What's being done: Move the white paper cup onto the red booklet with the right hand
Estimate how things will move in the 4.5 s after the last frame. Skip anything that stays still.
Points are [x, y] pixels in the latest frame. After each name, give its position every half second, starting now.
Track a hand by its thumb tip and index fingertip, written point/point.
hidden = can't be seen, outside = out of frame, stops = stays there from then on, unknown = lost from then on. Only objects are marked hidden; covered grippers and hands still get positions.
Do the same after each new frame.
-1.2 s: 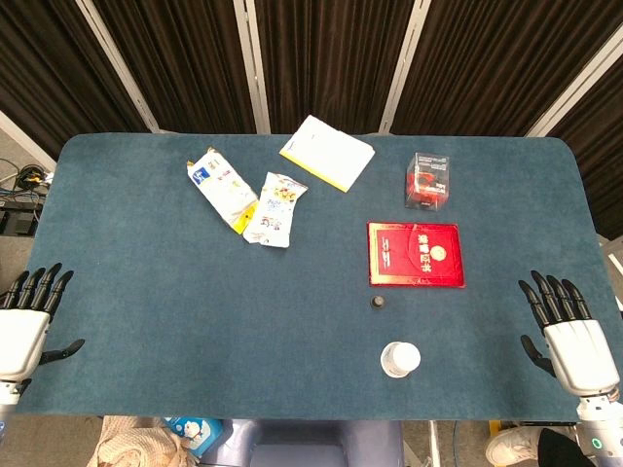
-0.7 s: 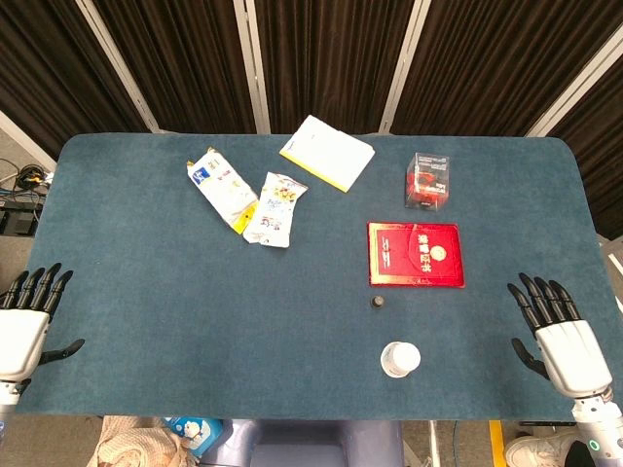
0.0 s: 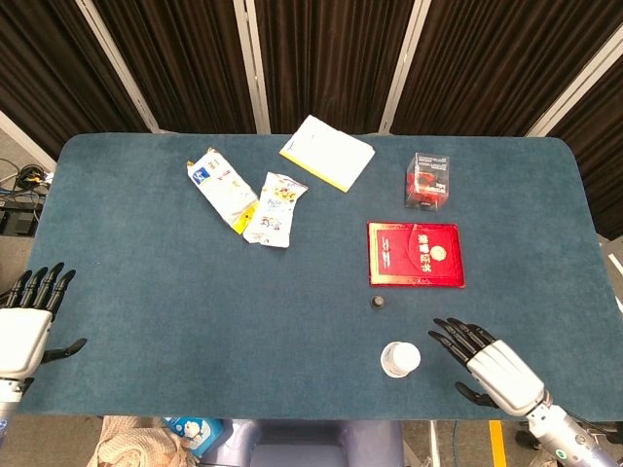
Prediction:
white paper cup: [400, 359] [400, 359] [403, 364] [403, 366] [396, 331] [393, 308] [391, 303] [384, 299] stops
right robot hand: [456, 383]/[428, 332] [434, 382]/[405, 334] [422, 374]/[403, 341] [419, 371]/[402, 344] [413, 340]/[397, 312] [409, 319]/[396, 290] [406, 313]/[394, 285] [405, 310]/[390, 272] [437, 314]/[420, 269] [506, 325]/[497, 273]

